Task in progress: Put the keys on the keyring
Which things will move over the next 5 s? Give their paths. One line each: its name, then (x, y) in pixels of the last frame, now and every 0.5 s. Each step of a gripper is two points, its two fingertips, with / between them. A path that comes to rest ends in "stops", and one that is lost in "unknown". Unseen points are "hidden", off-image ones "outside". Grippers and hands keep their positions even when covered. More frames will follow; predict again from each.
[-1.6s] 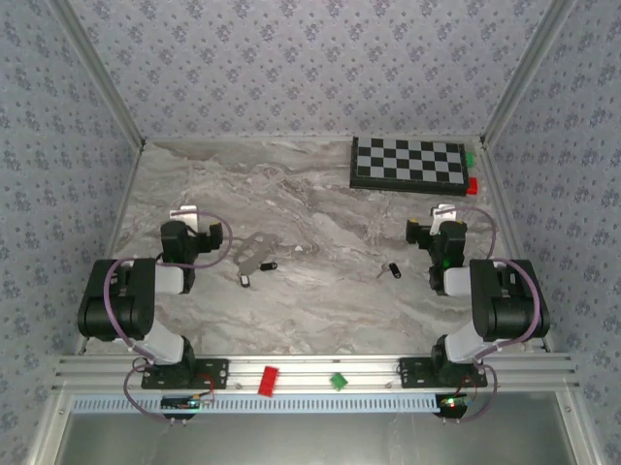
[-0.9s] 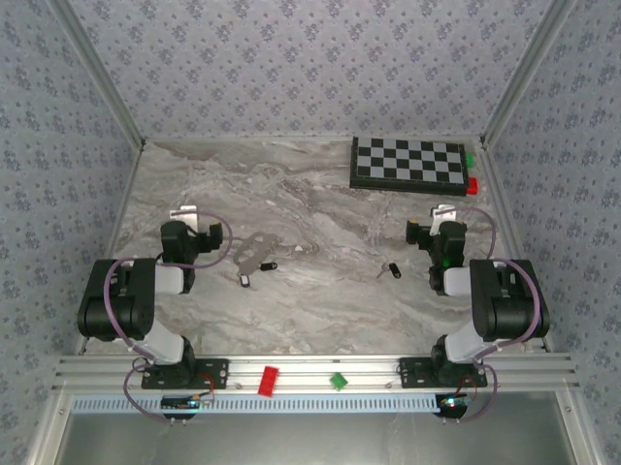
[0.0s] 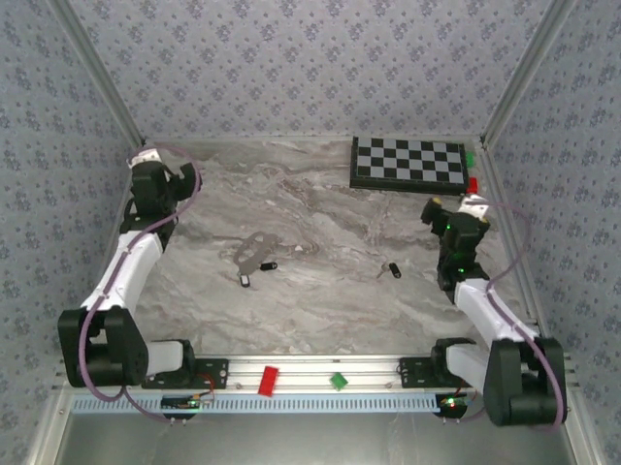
robot's left gripper: (153, 184)/(186, 170) (179, 222)/(204, 200) (220, 231)/(246, 223) (247, 250)/(261, 247) (259, 250)/(269, 249) (265, 253)/(273, 252) (266, 248)/(277, 247) (267, 247)/(279, 248) (268, 254)/(279, 255) stops
robot's right gripper: (439, 202)/(472, 216) (416, 199)/(443, 213) (359, 224)/(390, 225) (350, 232)/(381, 229) stops

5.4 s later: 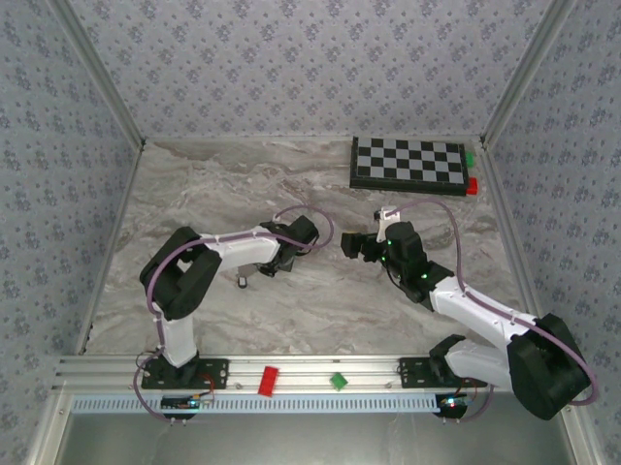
metal keyring plate with tagged keys: (257, 255) hidden hidden hidden hidden hidden hidden (255, 260) (254, 260) (268, 262) (285, 264)
robot's left gripper: (266, 256)/(269, 256) (265, 244)/(265, 244) (267, 226)/(267, 226) (271, 227)/(271, 227) (264, 237)/(265, 237) (262, 255)/(262, 255) (262, 265)/(271, 262) (249, 245)/(250, 245) (245, 255)/(245, 255) (253, 273)/(254, 273) (259, 278)/(265, 277)
robot's right gripper: (347, 233)/(378, 230) (347, 233)/(378, 230) (347, 233)/(378, 230) (342, 235)/(371, 230) (333, 241)/(361, 232) (330, 247)/(351, 241) (328, 248)/(343, 243) (295, 268)/(296, 267) (281, 276)/(282, 275) (295, 257)/(296, 256) (302, 254)/(309, 252)

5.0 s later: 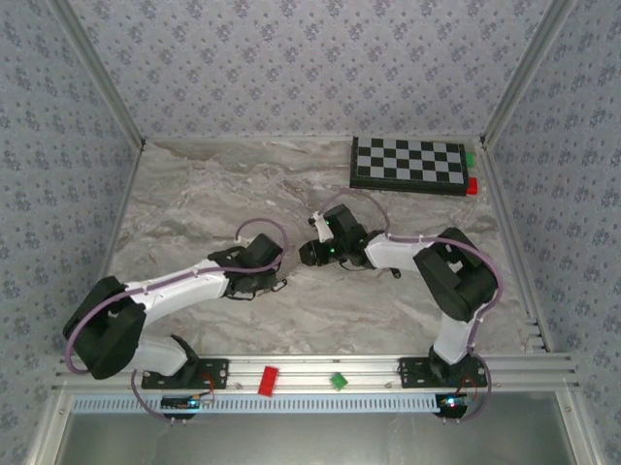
metal keyring plate with tagged keys: (285, 264) (290, 264) (290, 264) (291, 264) (303, 248) (321, 224) (327, 213) stops
robot's left gripper: (258, 277)/(265, 275) (254, 262)/(262, 261) (257, 261)/(265, 259) (256, 263)/(264, 262) (253, 249)/(264, 247) (265, 215)/(277, 214) (293, 204)/(303, 206) (306, 201)/(314, 204) (311, 194)/(317, 197) (320, 198)/(325, 200) (324, 199)/(326, 200)
robot's right gripper: (302, 255)/(310, 253) (301, 263)/(308, 262) (297, 260)/(302, 260) (296, 264)/(296, 264) (303, 244)/(303, 244) (327, 212)/(327, 212) (335, 204)/(335, 204) (331, 197)/(331, 197) stops

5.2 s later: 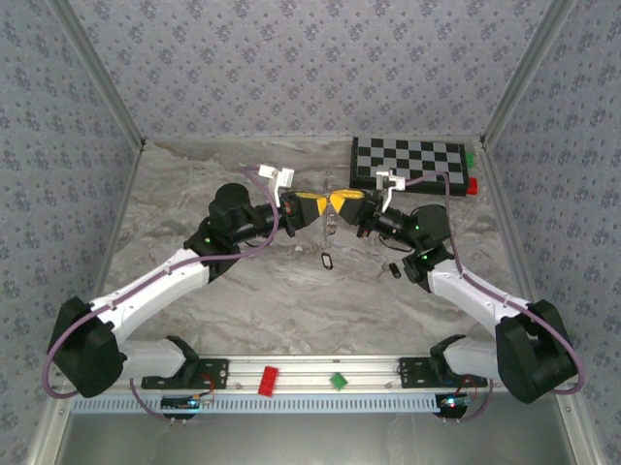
metal keyring plate with tagged keys: (328, 209) (323, 208) (320, 216) (318, 222) (318, 223) (320, 222) (321, 220) (326, 214) (327, 209) stops
robot's left gripper: (324, 199)/(326, 200) (323, 200)/(323, 200) (316, 207)/(316, 207) (316, 219)/(316, 219) (317, 221)/(317, 221) (317, 221)/(317, 221) (317, 215)/(321, 219) (306, 200)/(313, 204) (317, 193)/(321, 196) (323, 196)/(326, 198) (324, 199)/(326, 200)
robot's right gripper: (333, 195)/(333, 195) (335, 203)/(338, 198) (342, 214)/(349, 208) (327, 222)/(332, 216) (322, 221)/(325, 217) (323, 218)/(323, 218) (324, 216)/(324, 216) (332, 208)/(332, 208) (333, 200)/(333, 200) stops

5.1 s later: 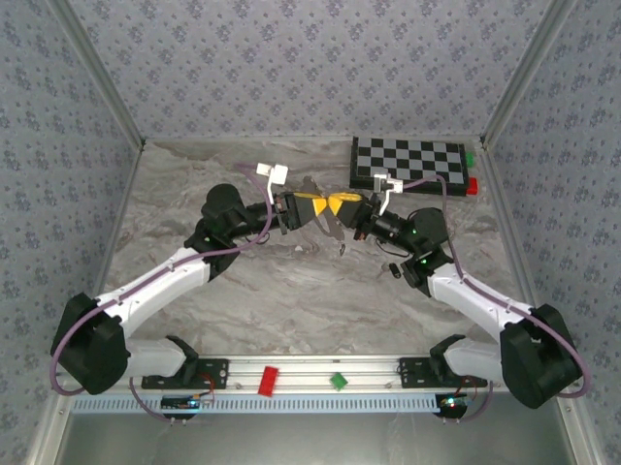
metal keyring plate with tagged keys: (323, 207) (324, 208) (323, 209) (322, 210) (321, 215) (322, 221) stops
robot's left gripper: (324, 200)/(325, 201) (324, 200)/(325, 201) (325, 203)/(327, 205) (324, 205)/(324, 205) (321, 213)/(321, 213) (323, 216)/(323, 216) (322, 216)/(322, 216) (318, 206)/(322, 210) (320, 205)/(324, 209) (324, 209)/(328, 212) (326, 209)/(328, 210)
robot's right gripper: (331, 198)/(331, 198) (331, 198)/(331, 198) (330, 199)/(330, 199) (331, 200)/(331, 200) (339, 208)/(343, 204) (329, 213)/(331, 210) (328, 213)/(328, 213) (332, 208)/(332, 208) stops

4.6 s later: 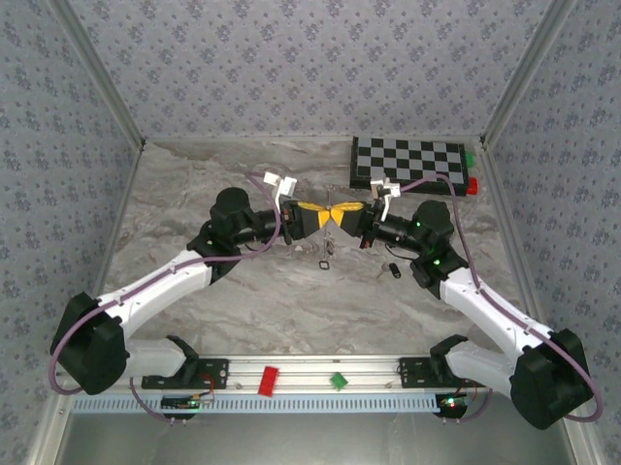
metal keyring plate with tagged keys: (327, 218) (326, 220) (326, 222) (324, 218) (318, 213) (314, 210) (313, 214) (312, 228) (310, 237) stops
robot's left gripper: (325, 210)/(328, 213) (327, 210)/(327, 210) (326, 214)/(326, 214) (325, 215)/(325, 215) (315, 204)/(315, 204) (312, 204)/(312, 204) (312, 204)/(312, 204) (312, 227)/(312, 227) (309, 235)/(310, 235) stops
robot's right gripper: (333, 210)/(333, 210) (333, 210)/(333, 210) (338, 213)/(343, 205) (346, 213)/(352, 205) (347, 214)/(354, 208) (346, 214)/(354, 208) (349, 216)/(358, 212) (378, 246)/(390, 247) (391, 262)/(403, 264) (388, 262)/(399, 265) (384, 258)/(393, 259)

